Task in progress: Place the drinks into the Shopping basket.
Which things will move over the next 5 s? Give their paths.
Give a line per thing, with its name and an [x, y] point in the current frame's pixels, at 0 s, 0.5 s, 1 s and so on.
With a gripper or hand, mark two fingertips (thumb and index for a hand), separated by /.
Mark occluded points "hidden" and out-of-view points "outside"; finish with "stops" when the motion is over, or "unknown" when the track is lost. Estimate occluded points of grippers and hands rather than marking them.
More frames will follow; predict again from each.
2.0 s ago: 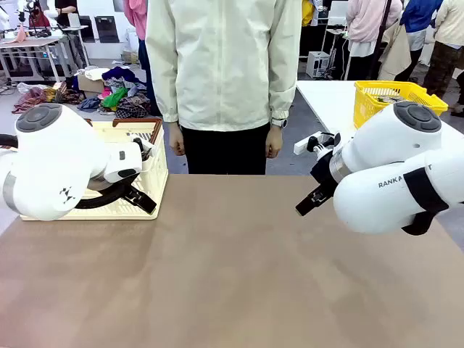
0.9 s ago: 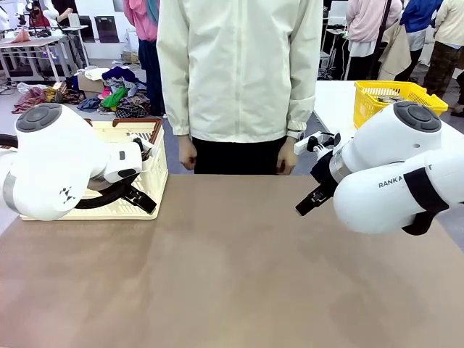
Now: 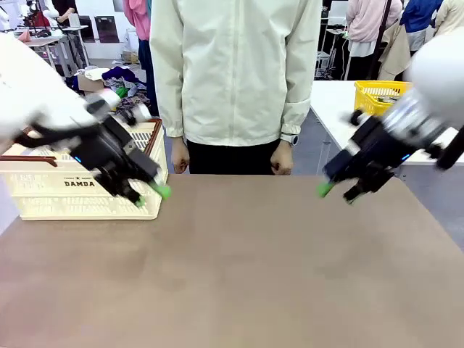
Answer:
green and white soda can: [379, 112] [379, 112] [379, 112] [379, 112] [379, 101] [377, 84] [388, 59] [405, 158] [412, 212] [413, 215] [414, 216]
hand on the left: [184, 170]/[180, 173] [174, 160]/[170, 163] [186, 169]/[182, 170] [214, 175]/[208, 178] [228, 176]/[221, 180] [226, 175]/[220, 178] [221, 173]/[215, 178] [203, 165]/[198, 168] [198, 164]/[194, 166] [205, 168]/[200, 171] [210, 171]/[205, 173]
hand on the right: [273, 170]/[278, 173] [276, 169]/[281, 173] [278, 167]/[283, 170] [318, 116]/[325, 117] [351, 78]/[361, 78] [365, 71]/[376, 73] [373, 64]/[381, 52] [384, 157]/[406, 150] [366, 195]/[389, 194] [328, 179]/[339, 181] [306, 171]/[311, 174]
robot's left gripper: [163, 192]/[142, 202] outside outside stops
robot's right gripper: [348, 200]/[322, 190] outside outside outside outside outside outside outside outside outside outside

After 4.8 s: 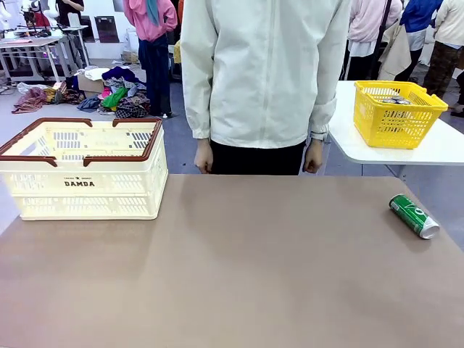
green and white soda can: [414, 216] [414, 216] [414, 216] [414, 216] [414, 216] [414, 216] [414, 216] [415, 215] [417, 214] [419, 208] [424, 197]
hand on the left: [209, 171]/[204, 173] [212, 172]/[207, 173] [208, 170]/[204, 173] [206, 171]/[200, 173] [203, 171]/[197, 173] [204, 171]/[198, 173] [204, 171]/[198, 173] [208, 171]/[202, 174] [217, 172]/[211, 175] stops
hand on the right: [304, 170]/[310, 173] [308, 173]/[313, 175] [302, 174]/[308, 176] [291, 168]/[297, 170] [281, 162]/[285, 165] [284, 161]/[288, 164] [287, 161]/[291, 163] [304, 144]/[310, 146] [344, 105]/[352, 104] [371, 85]/[383, 83] [379, 94]/[395, 94]
robot's right gripper: outside outside outside/[430, 190] [450, 211]/[414, 207] [444, 211]/[410, 213] [433, 214]/[401, 217] [438, 215]/[405, 215] [431, 222]/[399, 219] [422, 226]/[401, 224] [417, 224]/[403, 223] [411, 194]/[396, 193]

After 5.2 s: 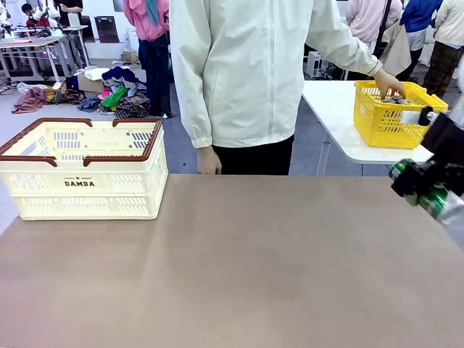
green and white soda can: [426, 192] [349, 219] [272, 247] [222, 272] [212, 291] [206, 295] [202, 298] stops
blue drink can: [394, 112] [393, 90] [392, 68] [373, 76] [328, 128] [289, 167] [258, 200] [264, 206] [270, 213] [276, 219] [281, 224]
hand on the left: [219, 173]/[213, 175] [213, 172]/[207, 175] [208, 172]/[201, 174] [200, 171]/[194, 173] [192, 170]/[187, 173] [189, 170]/[184, 173] [188, 170]/[183, 173] [193, 170]/[188, 173] [197, 170]/[193, 173] [202, 170]/[198, 173] [206, 170]/[202, 173]
hand on the right: [383, 98]/[399, 98] [384, 79]/[399, 74] [385, 59]/[399, 50] [367, 67]/[382, 62] [322, 113]/[340, 119] [282, 147]/[300, 152] [253, 175]/[269, 179] [265, 175]/[279, 178] [277, 174]/[289, 178] [289, 174]/[298, 177] [299, 174]/[306, 177]
robot's right gripper: [419, 209]/[403, 208] [413, 217]/[397, 216] [281, 253]/[264, 256] [222, 290]/[206, 293] [221, 299]/[195, 304] [230, 259]/[192, 257] [330, 226]/[295, 204] outside outside outside outside

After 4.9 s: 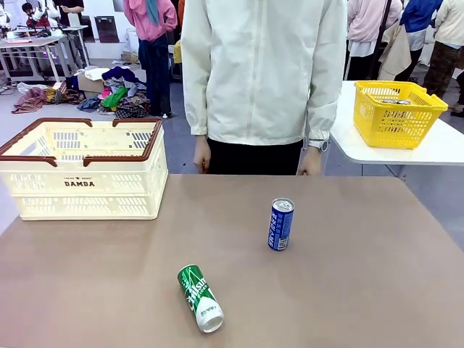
hand on the left: [206, 170]/[202, 173] [208, 170]/[204, 173] [207, 169]/[203, 171] [195, 168]/[190, 170] [191, 167]/[186, 170] [193, 169]/[189, 172] stops
hand on the right: [299, 174]/[306, 177] [300, 173]/[307, 176] [294, 172]/[301, 174] [285, 171]/[291, 173] [285, 169]/[290, 173] [281, 172]/[287, 175] [282, 172]/[289, 175] [282, 173]/[289, 175] [281, 173]/[288, 175] [281, 172]/[288, 175] [285, 172]/[292, 175]
robot's left gripper: outside [35, 151]/[21, 184] [146, 206]/[117, 225] [120, 191]/[92, 213] [164, 220]/[123, 240] [213, 284]/[167, 296] [225, 290]/[183, 302] [212, 284]/[172, 299] [215, 279]/[177, 295] [214, 291]/[176, 306] [210, 295]/[187, 305]

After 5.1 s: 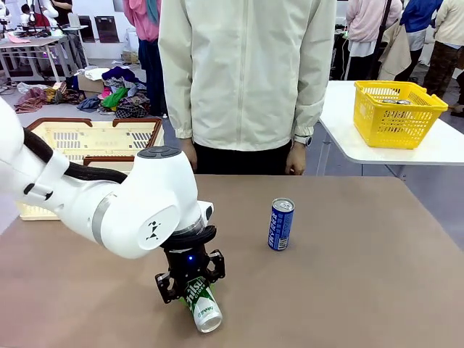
green and white soda can: [200, 299] [185, 263] [113, 200] [109, 196] [97, 179] [72, 129] [82, 135] [84, 138] [84, 137] [86, 139] [92, 150]
robot's left gripper: [210, 295]/[188, 304] [202, 263]/[180, 270] [141, 196]/[117, 194] [141, 202]/[118, 200] [124, 182]/[101, 182] [94, 132]/[74, 135] [100, 142]/[83, 143] [102, 144]/[85, 145] [101, 142]/[84, 143] [103, 145]/[86, 146] [107, 162]/[91, 163]

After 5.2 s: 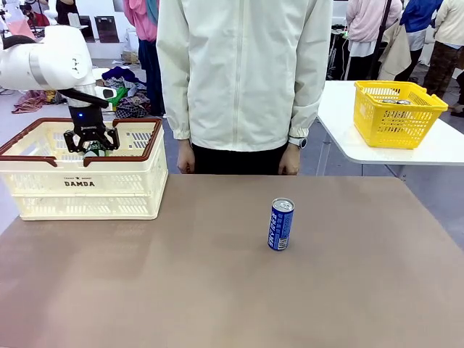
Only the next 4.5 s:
hand on the left: [191, 172]/[186, 173] [193, 172]/[187, 173] [194, 172]/[188, 173] [194, 172]/[188, 173] [194, 172]/[188, 173] [196, 172]/[190, 174] [206, 172]/[200, 175] [217, 173]/[211, 176] [236, 173]/[230, 178] [233, 173]/[227, 177]
hand on the right: [279, 173]/[286, 175] [280, 173]/[287, 175] [280, 173]/[287, 175] [280, 173]/[287, 175] [280, 173]/[287, 175] [281, 173]/[287, 175] [286, 166]/[291, 169] [291, 159]/[295, 162] [297, 139]/[302, 141] [359, 98]/[372, 98]
robot's left gripper: [107, 163]/[92, 164] [106, 170]/[91, 171] [110, 167]/[85, 167] [108, 153]/[78, 154] [102, 118]/[75, 126] [66, 98]/[67, 131] [40, 115]/[49, 152] [44, 108]/[53, 146] stops

